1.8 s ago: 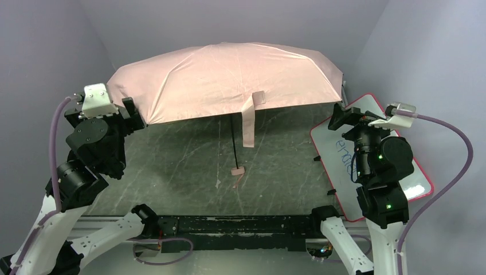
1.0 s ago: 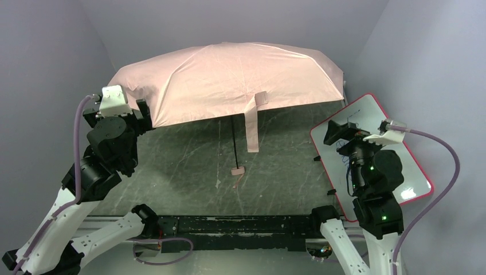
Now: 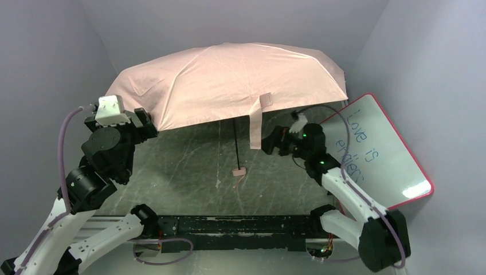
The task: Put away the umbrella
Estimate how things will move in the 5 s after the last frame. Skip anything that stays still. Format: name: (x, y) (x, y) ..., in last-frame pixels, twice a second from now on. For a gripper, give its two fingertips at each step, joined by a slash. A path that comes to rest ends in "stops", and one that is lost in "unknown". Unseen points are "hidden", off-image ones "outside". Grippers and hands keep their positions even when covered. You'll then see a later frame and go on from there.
pink umbrella: (230, 93) (228, 92) (226, 92) (228, 85) (233, 65) (239, 44) (258, 37) (267, 34) (266, 36) (255, 42) (255, 54)
robot's left gripper: (119, 117)/(149, 112) (116, 121)/(146, 115) (114, 126)/(144, 121) (107, 130)/(138, 124) (105, 133)/(135, 126) (125, 125)/(153, 127) (175, 122)/(197, 131) (210, 113)/(223, 125) (233, 112)/(242, 122) (247, 108)/(254, 117) (255, 108)/(258, 113)
robot's right gripper: (257, 142)/(271, 142) (226, 140)/(241, 136) (219, 118)/(228, 115) (219, 106)/(221, 105) (223, 92)/(224, 92) (229, 71)/(230, 71) (234, 58)/(235, 58) (239, 61)/(239, 61) (235, 68)/(235, 68) (228, 72)/(228, 72) (224, 75)/(225, 75)

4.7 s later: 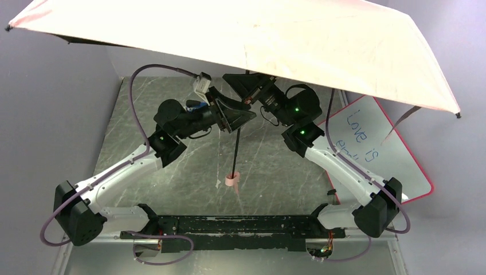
pink umbrella: (249, 46) (258, 58) (266, 71) (291, 76) (255, 72) (233, 79) (228, 88) (227, 92) (228, 90) (232, 85) (232, 84)
robot's left gripper: (251, 107)/(256, 115) (256, 109)/(258, 112) (255, 111)/(256, 112) (252, 111)/(252, 112) (236, 121)/(237, 121) (226, 134)/(228, 135) (231, 141)/(233, 142) (232, 142)/(234, 143) (234, 142)/(236, 142) stops
robot's right gripper: (225, 74)/(225, 74) (224, 76)/(225, 76) (225, 77)/(226, 77) (240, 81)/(248, 79) (247, 86)/(258, 87) (246, 108)/(258, 111) (247, 100)/(256, 104) (242, 85)/(249, 89) (236, 85)/(242, 86) (241, 101)/(245, 102) (244, 96)/(244, 98)

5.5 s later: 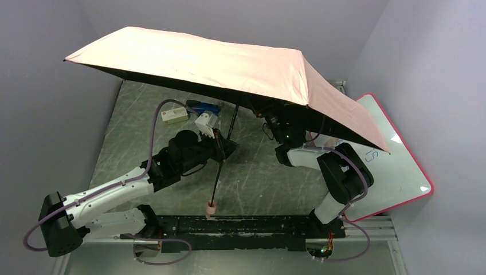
pink umbrella: (231, 85) (230, 84) (228, 85) (229, 85) (230, 85) (230, 87) (237, 94) (245, 101) (239, 108) (246, 99) (250, 105)
robot's left gripper: (237, 144)/(239, 145) (237, 144)/(238, 145) (237, 145)/(238, 145) (237, 145)/(238, 146) (237, 146)/(238, 146) (237, 142)/(238, 143) (238, 145)/(239, 145) (239, 153)/(240, 154) (231, 144)/(240, 148) (226, 155)/(234, 158) (229, 159)/(230, 159)
robot's right gripper: (246, 89)/(245, 90) (247, 81)/(245, 82) (246, 71)/(244, 72) (240, 74)/(238, 75) (241, 72)/(240, 73) (239, 74)/(239, 74) (240, 88)/(240, 88) (245, 103)/(246, 104) (240, 92)/(241, 92) (248, 80)/(250, 81) (251, 80)/(253, 81)

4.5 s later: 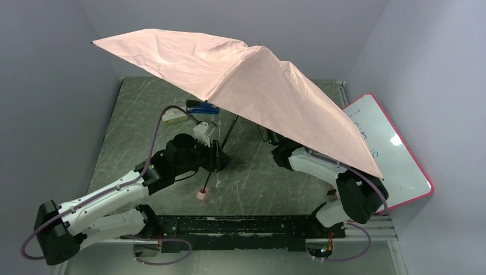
pink umbrella: (247, 98) (250, 106) (254, 114) (258, 112) (264, 106) (266, 109) (269, 109) (258, 142) (258, 138) (253, 118) (253, 111)
robot's left gripper: (226, 156)/(233, 159) (230, 158)/(230, 159) (233, 157)/(234, 157) (233, 151)/(240, 155) (231, 156)/(241, 166) (234, 162)/(243, 171) (242, 172)/(243, 172) (241, 166)/(242, 167) (241, 161)/(242, 161) (237, 143)/(238, 143) (231, 134)/(232, 134)
robot's right gripper: (249, 79)/(250, 80) (251, 81)/(253, 82) (237, 122)/(239, 122) (244, 116)/(246, 116) (251, 110)/(251, 109) (252, 110)/(253, 109) (252, 110)/(254, 109) (238, 141)/(240, 140) (241, 148)/(246, 146) (251, 153)/(259, 151) (256, 171)/(266, 167)

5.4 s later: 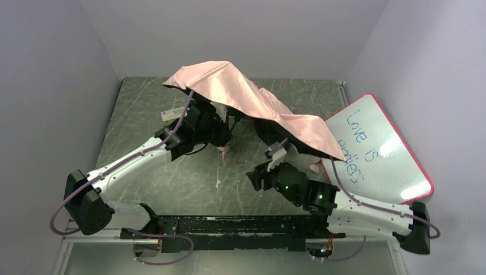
pink umbrella: (253, 112) (251, 110) (242, 121) (242, 125) (241, 128) (239, 122) (228, 121) (230, 130) (242, 133) (251, 141) (250, 143)
robot's left gripper: (231, 136)/(232, 136) (223, 131)/(224, 131) (218, 139)/(219, 139) (218, 142)/(218, 142) (218, 144)/(218, 144) (218, 135)/(219, 135) (201, 137)/(202, 138) (204, 149)/(204, 150) (218, 153)/(218, 153) (211, 153)/(227, 166) (201, 158)/(212, 164)
robot's right gripper: (247, 172)/(259, 164) (223, 178)/(237, 164) (227, 139)/(247, 125) (256, 66)/(278, 61) (259, 82)/(273, 80) (245, 100)/(255, 97) (229, 112)/(238, 108) (235, 128)/(246, 126) (258, 119)/(274, 117) (278, 110)/(295, 110) (264, 112)/(275, 111)

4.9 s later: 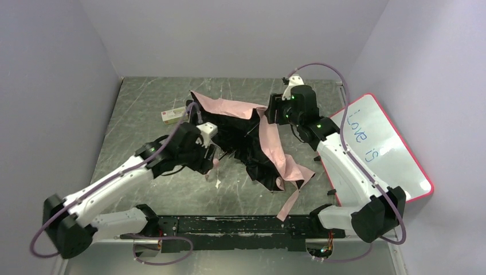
pink umbrella: (251, 142) (250, 146) (249, 147) (249, 147) (249, 147) (248, 148) (245, 150) (245, 150) (242, 152) (239, 160) (239, 161)
robot's left gripper: (201, 159)/(213, 166) (204, 142)/(214, 146) (208, 116)/(226, 123) (196, 141)/(213, 144) (205, 178)/(221, 179) (215, 173)/(227, 173) (212, 169)/(217, 170) (201, 187)/(201, 187) (205, 179)/(206, 179) (211, 168)/(212, 168) (198, 170)/(205, 170)
robot's right gripper: (266, 112)/(279, 110) (257, 144)/(264, 143) (253, 138)/(267, 135) (269, 122)/(285, 123) (261, 118)/(275, 116) (249, 131)/(261, 126) (250, 136)/(261, 131) (251, 134)/(262, 129) (244, 138)/(253, 132) (240, 148)/(249, 141) (253, 120)/(269, 117)

